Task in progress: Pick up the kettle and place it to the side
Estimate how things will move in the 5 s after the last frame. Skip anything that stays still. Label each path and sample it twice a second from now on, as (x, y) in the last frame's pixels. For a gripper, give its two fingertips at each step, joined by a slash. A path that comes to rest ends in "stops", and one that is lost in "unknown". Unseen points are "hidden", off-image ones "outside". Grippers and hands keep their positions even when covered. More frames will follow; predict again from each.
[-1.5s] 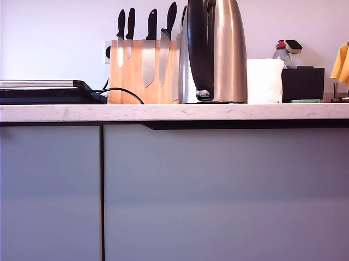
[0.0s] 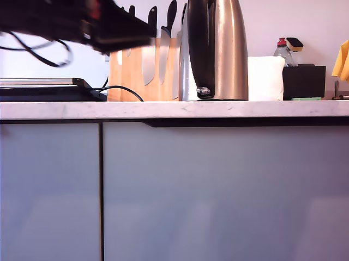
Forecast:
stainless steel kettle: (213, 49) (213, 49) (213, 49) (213, 49) (212, 49) (211, 49) (209, 48) (208, 48) (205, 46) (201, 43) (196, 40)
left gripper: (156, 33)/(151, 42) (186, 37)/(179, 46) (204, 33)/(198, 43) (211, 33)/(206, 42) (213, 37)/(212, 47) (212, 38)/(213, 46) (211, 37)/(213, 44) (210, 35)/(212, 42) (208, 32)/(211, 39) (206, 22)/(209, 28) (201, 17)/(203, 24)
right gripper: outside (202, 0)/(211, 7) (185, 3)/(204, 16) (176, 6)/(197, 20) (174, 9)/(191, 19) (177, 9)/(191, 19) (180, 8)/(191, 19) (183, 8)/(192, 17) (183, 6)/(191, 14) (182, 0)/(189, 5) (178, 0)/(185, 1)

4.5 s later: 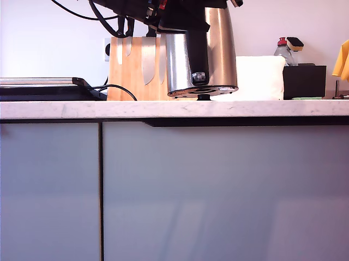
stainless steel kettle: (201, 43) (196, 40) (182, 42) (154, 47) (136, 47) (106, 49) (88, 50) (83, 51) (94, 53) (103, 54) (103, 54)
left gripper: (206, 22)/(209, 28) (201, 17)/(203, 24) (185, 18)/(188, 24) (159, 25)/(162, 32) (140, 24)/(142, 31) (111, 32)/(110, 39) (93, 35)/(91, 43) (87, 38)/(84, 45) (66, 53)/(59, 61) (52, 62)/(44, 71) (54, 45)/(46, 53)
right gripper: (182, 0)/(189, 5) (178, 0)/(185, 1) (163, 0)/(170, 3) (136, 4)/(144, 11) (118, 3)/(126, 11) (92, 7)/(100, 16) (76, 10)/(84, 19) (71, 10)/(80, 19) (74, 14)/(91, 27) (78, 18)/(104, 35) outside

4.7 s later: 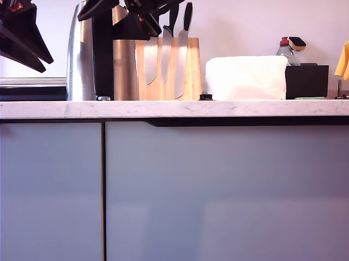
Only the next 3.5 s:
left gripper: (52, 62)/(44, 71) (54, 34)/(47, 40) (56, 6)/(50, 9) (39, 1)/(34, 4) (17, 2)/(13, 7) (5, 24)/(2, 29) outside outside

